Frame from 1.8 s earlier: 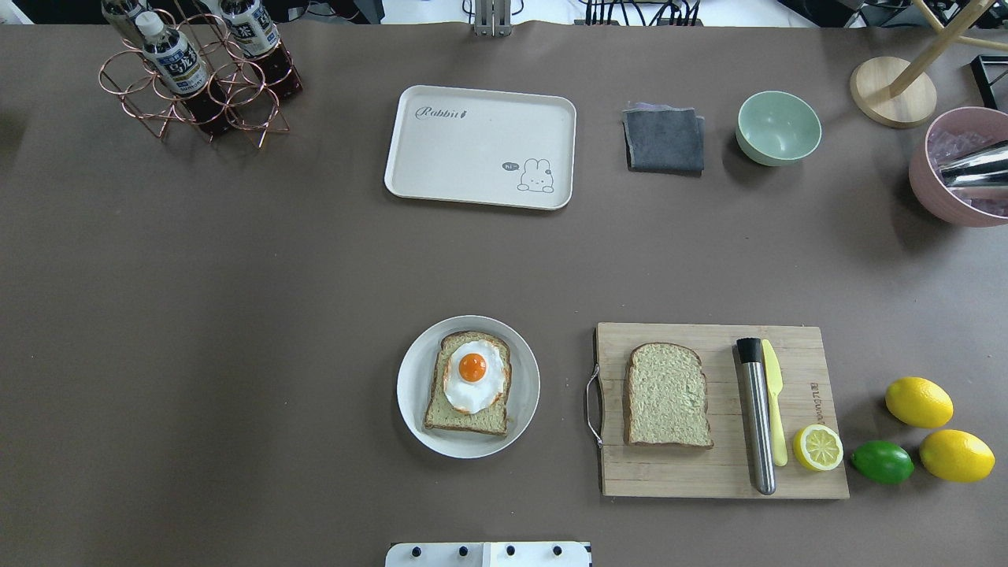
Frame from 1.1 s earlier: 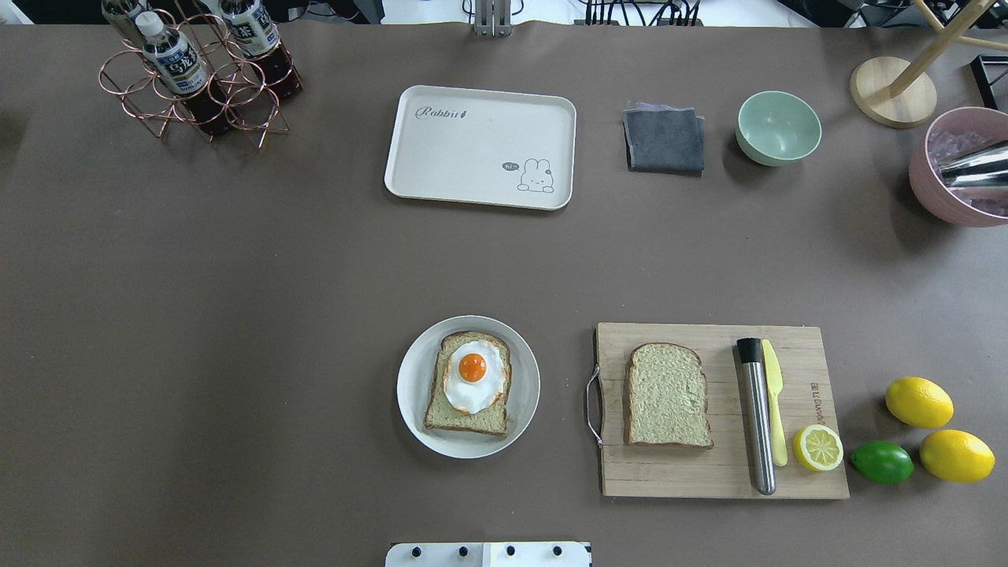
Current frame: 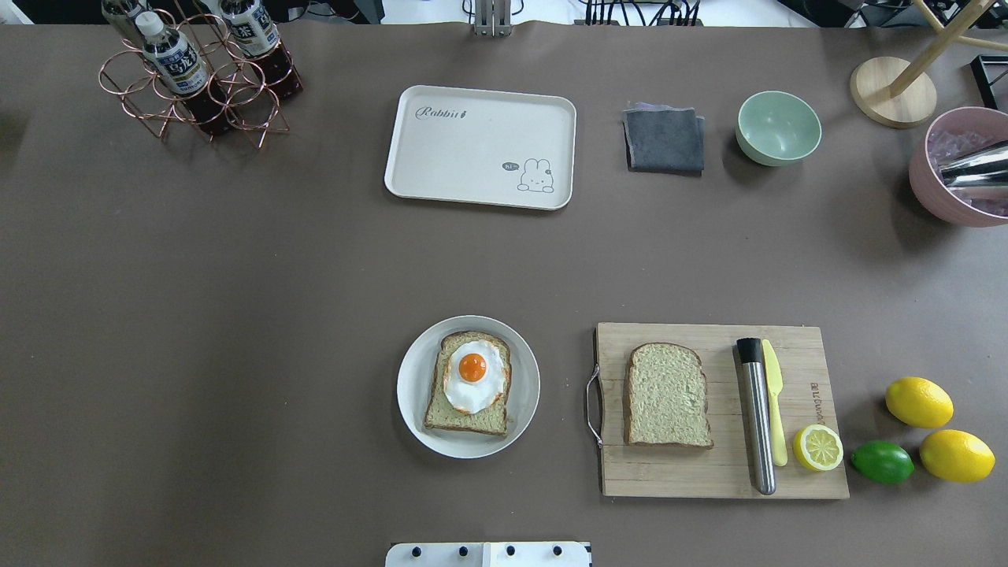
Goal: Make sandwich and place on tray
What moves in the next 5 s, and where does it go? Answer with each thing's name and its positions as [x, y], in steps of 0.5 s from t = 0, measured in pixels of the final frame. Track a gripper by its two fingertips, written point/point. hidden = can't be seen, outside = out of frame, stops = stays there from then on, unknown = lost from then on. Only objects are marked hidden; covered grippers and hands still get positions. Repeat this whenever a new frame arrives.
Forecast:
robot's right gripper: outside outside [893, 292]/[947, 298] [791, 346]/[845, 355] [733, 398]/[785, 401] [693, 415]/[744, 417] [676, 414]/[720, 416] [676, 412]/[718, 414] [676, 395]/[715, 399] [674, 394]/[701, 397] [679, 393]/[690, 395]

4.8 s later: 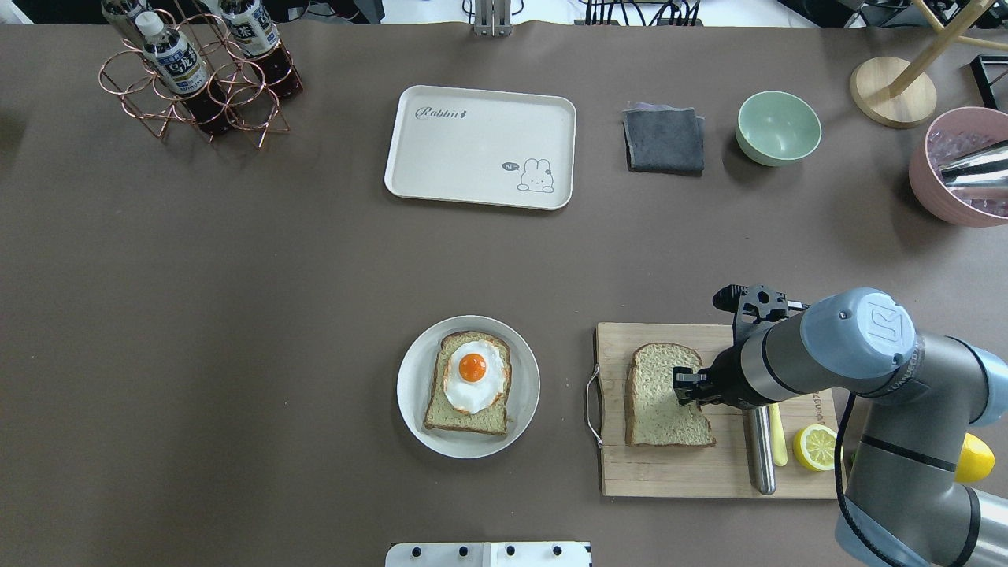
plain bread slice: [669, 395] [640, 382] [601, 370] [512, 376] [462, 383] [457, 377] [461, 377] stops
robot's left gripper: outside outside outside outside outside outside outside outside outside [68, 244]/[128, 237] [188, 300]/[250, 293]
robot's right gripper: [680, 396]/[692, 397] [669, 382]/[675, 383] [598, 363]/[602, 364] [524, 384]/[528, 385] [481, 386]/[485, 386] [488, 377]/[491, 377] [493, 377]/[497, 378] [517, 373]/[561, 383] [584, 334]/[637, 351] [670, 281]/[722, 299] [810, 295]/[860, 300]

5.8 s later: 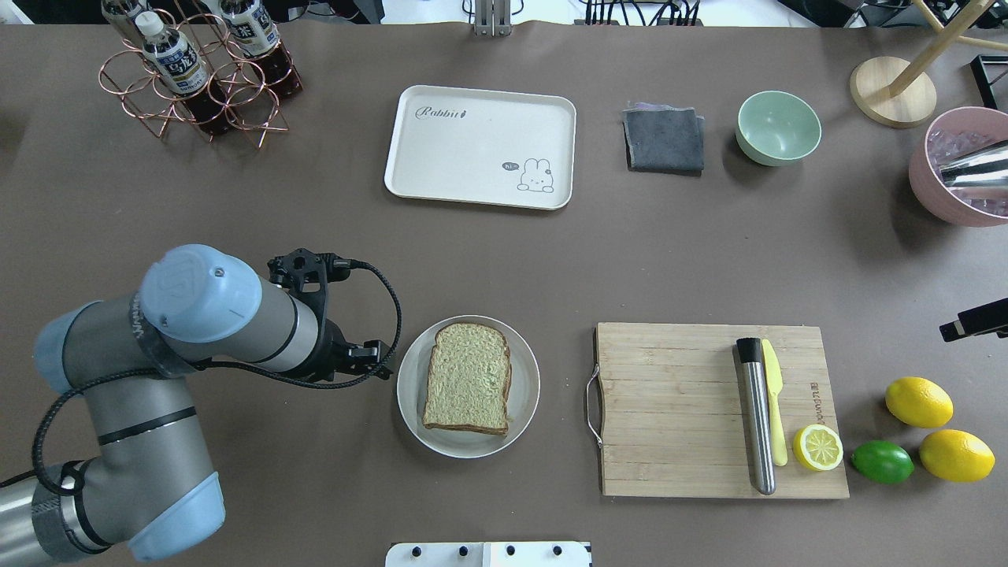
plain bread slice: [468, 378] [468, 378] [468, 378] [468, 378] [467, 383] [476, 374] [482, 349] [490, 280] [486, 197] [476, 142] [482, 131]
round white plate: [468, 386] [468, 386] [468, 386] [468, 386] [468, 391] [475, 382] [482, 358] [488, 289] [482, 207] [471, 151] [479, 141]
brown-crusted bread slice: [469, 384] [469, 384] [469, 384] [469, 384] [468, 388] [476, 379] [482, 354] [490, 286] [486, 204] [476, 150] [482, 138]
robot's left gripper: [335, 368]/[390, 366] [372, 383]/[417, 383] [385, 385]/[421, 386] [393, 387]/[415, 388] [400, 390]/[412, 390] [414, 383]/[417, 383] [418, 358]/[420, 357] [426, 298]/[429, 298] [418, 206]/[420, 206] [413, 155]/[415, 154] [422, 143]/[424, 142]
robot's right gripper: [941, 333]/[990, 330] [955, 340]/[1004, 335] [958, 340]/[1006, 336] [959, 340]/[1006, 336] [961, 338]/outside [962, 337]/outside [964, 337]/outside [964, 338]/outside [961, 337]/[1006, 334] stops

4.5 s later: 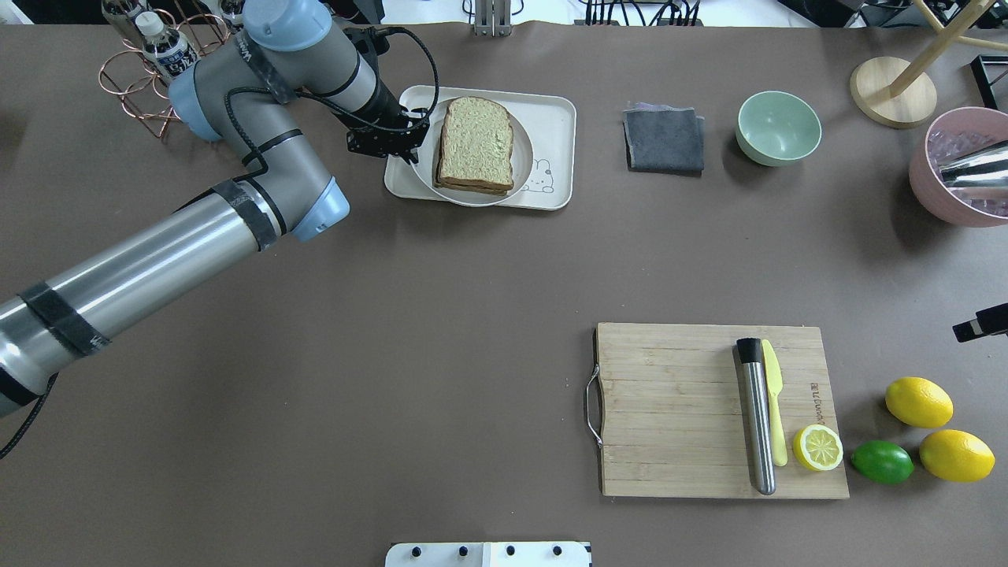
plain bread slice: [476, 142] [482, 131] [488, 131] stops
robot's left gripper: [413, 155]/[415, 154] [422, 143]/[424, 142] [427, 145]/[429, 144] [428, 152]/[448, 146] [395, 157]/[446, 142] [310, 190]/[368, 177] [196, 230]/[263, 229] [17, 275]/[87, 290] outside outside outside
robot's right gripper: [956, 334]/[1002, 331] [955, 333]/[1001, 330] [955, 332]/[1001, 329] [957, 331]/[1002, 328] [957, 329]/[1003, 326] [964, 325]/outside [978, 323]/outside [995, 322]/outside outside outside outside

